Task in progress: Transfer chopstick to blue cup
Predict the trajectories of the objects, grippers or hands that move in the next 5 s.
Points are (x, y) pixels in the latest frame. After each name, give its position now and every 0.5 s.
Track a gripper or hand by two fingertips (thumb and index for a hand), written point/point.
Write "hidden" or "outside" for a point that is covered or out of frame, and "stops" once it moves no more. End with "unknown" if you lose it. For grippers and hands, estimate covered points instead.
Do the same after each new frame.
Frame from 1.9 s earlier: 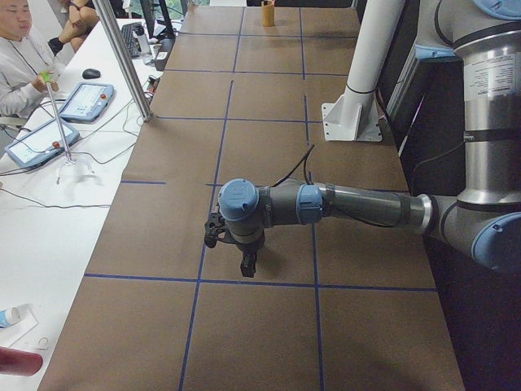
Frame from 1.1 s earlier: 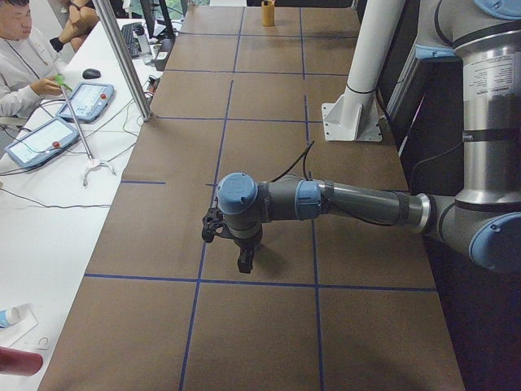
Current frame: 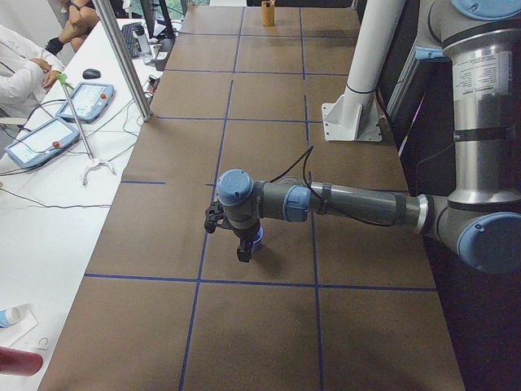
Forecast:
blue cup: (255, 239) (255, 239) (255, 239) (255, 239) (255, 232) (256, 175) (256, 118) (258, 110) stops
human hand on the left: (55, 72)/(61, 76) (40, 85)/(35, 95) stops
robot's left gripper: (249, 259)/(255, 232) (248, 257)/(251, 232) (249, 257)/(252, 233) (254, 256)/(256, 239) (251, 237)/(251, 236) (247, 168)/(247, 167) (262, 120)/(262, 119) (265, 112)/(264, 111) (266, 115)/(266, 114) (268, 116)/(267, 114) (267, 113)/(263, 103)

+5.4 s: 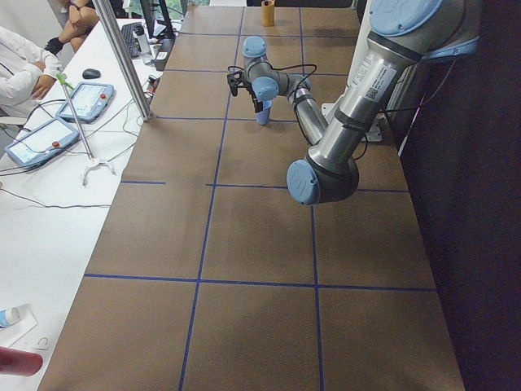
robot's left gripper: (260, 111)/(255, 94) (258, 116)/(252, 99) (258, 118)/(252, 101) (259, 118)/(253, 101) (259, 118)/(253, 101) (259, 119)/(253, 101) (259, 119)/(254, 101) (260, 120)/(254, 103) (259, 121)/(254, 104) (259, 122)/(253, 105) (259, 125)/(253, 108)
robot's right gripper: (270, 6)/outside outside outside outside outside outside outside outside (259, 20)/(260, 20) (261, 54)/(262, 54) (270, 69)/(271, 69)

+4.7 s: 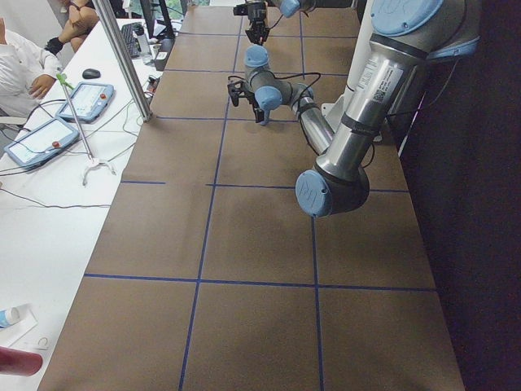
human hand on the right: outside outside (16, 38)/(12, 33) (20, 42)/(18, 40) (39, 60)/(45, 67) stops
robot's left gripper: (259, 123)/(253, 106) (259, 125)/(253, 108) (259, 125)/(253, 109) (259, 126)/(253, 109) (262, 151)/(259, 134) (254, 200)/(259, 181) (244, 244)/(254, 220) (229, 255)/(238, 230) (230, 253)/(238, 227) (236, 268)/(245, 241) (242, 283)/(248, 254)
robot's right gripper: (264, 61)/(266, 61) (273, 72)/(274, 72) (271, 80)/(272, 80) (261, 78)/(271, 76) (252, 50)/(263, 47) (252, 26)/(258, 21) (257, 6)/outside (262, 0)/outside (265, 2)/outside stops

